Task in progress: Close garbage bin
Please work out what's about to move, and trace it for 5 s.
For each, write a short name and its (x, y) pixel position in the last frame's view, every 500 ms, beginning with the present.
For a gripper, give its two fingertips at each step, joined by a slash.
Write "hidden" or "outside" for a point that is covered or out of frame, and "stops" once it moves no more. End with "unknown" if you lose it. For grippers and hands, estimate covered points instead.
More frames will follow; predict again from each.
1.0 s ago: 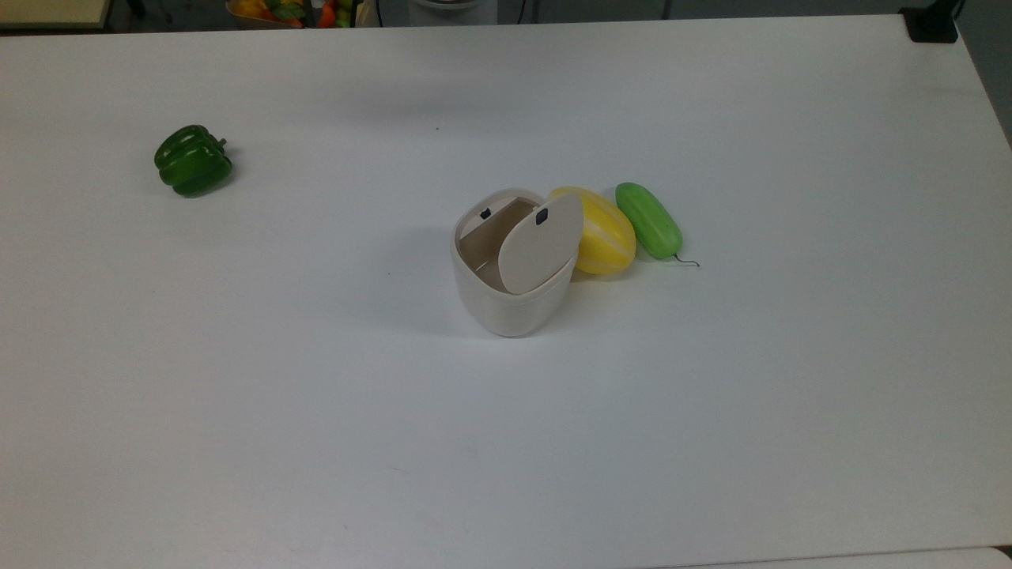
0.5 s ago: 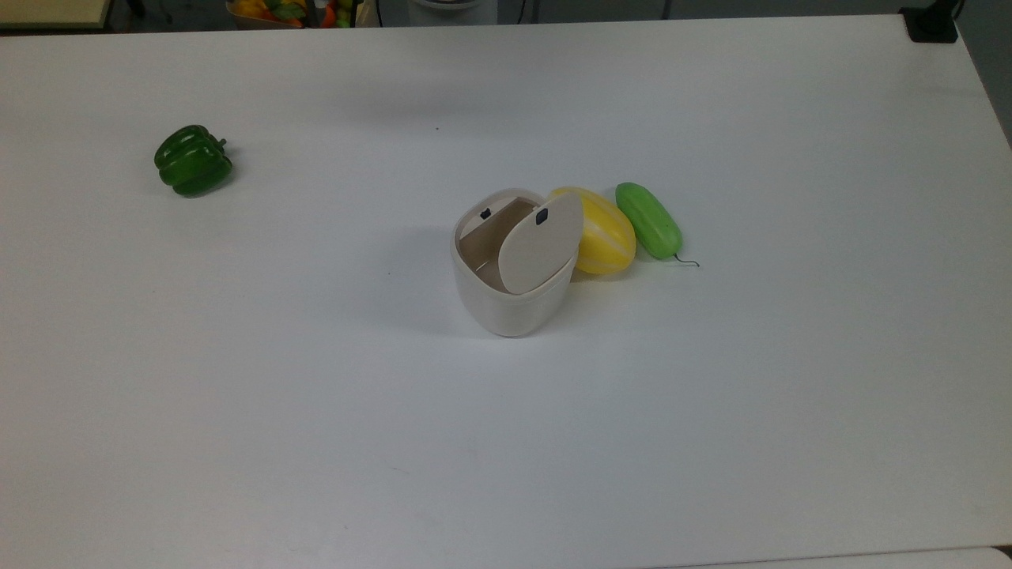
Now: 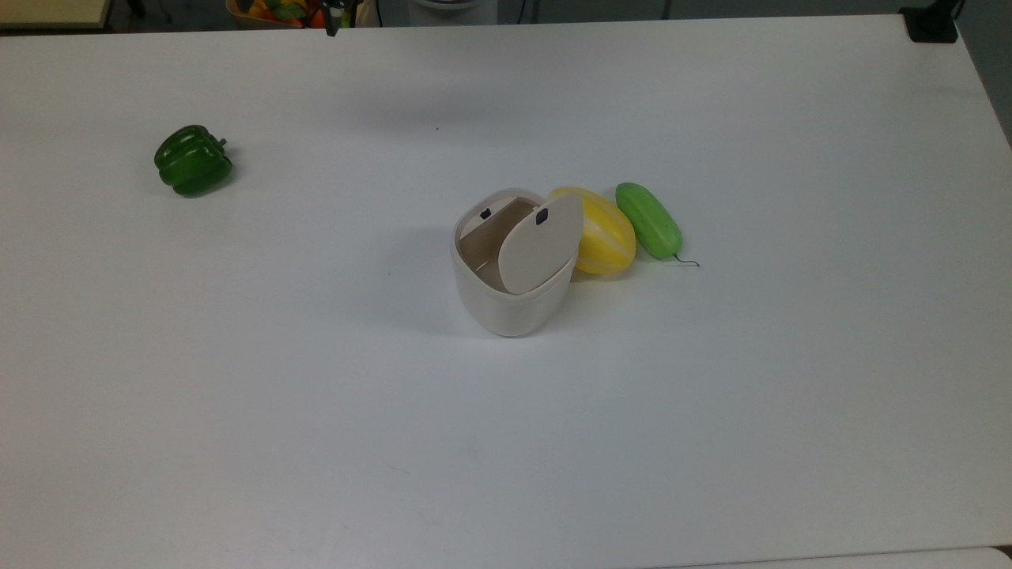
white garbage bin lid: (541, 243) (541, 243) (541, 243) (541, 243) (541, 243) (541, 243) (537, 241) (523, 238) (515, 237) stops
gripper: (258, 14)/(336, 34) (309, 40)/(342, 40) (364, 53)/(368, 52) (443, 119)/(450, 116) (513, 185)/(521, 181) (558, 240)/(567, 236) (545, 230)/(547, 228) (529, 229)/(531, 228) (489, 226)/(491, 224) stops

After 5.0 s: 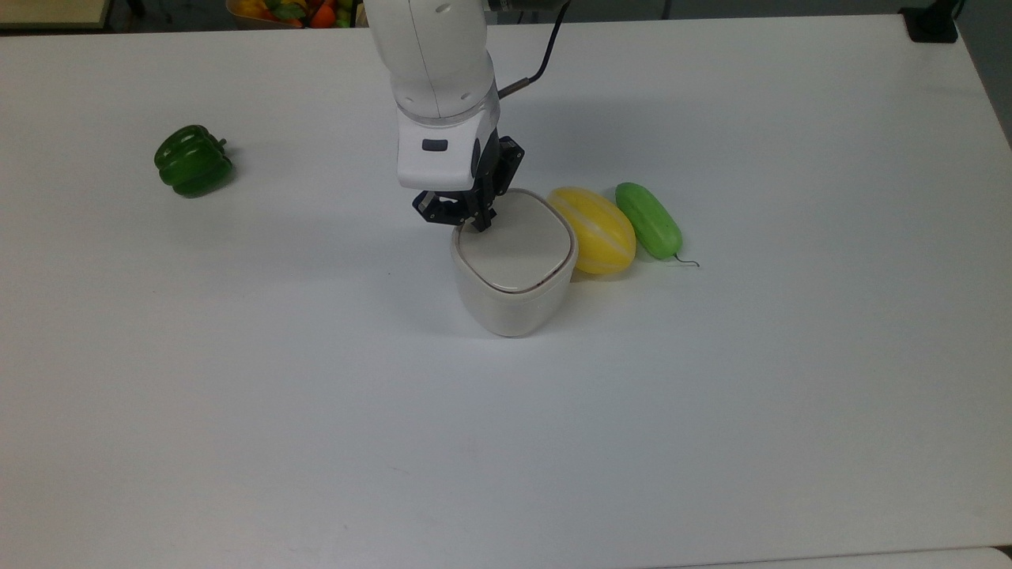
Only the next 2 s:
gripper: (483, 229)/(487, 227) (482, 231)/(486, 228) (462, 223)/(473, 217) (381, 122)/(399, 118) (276, 62)/(348, 61)

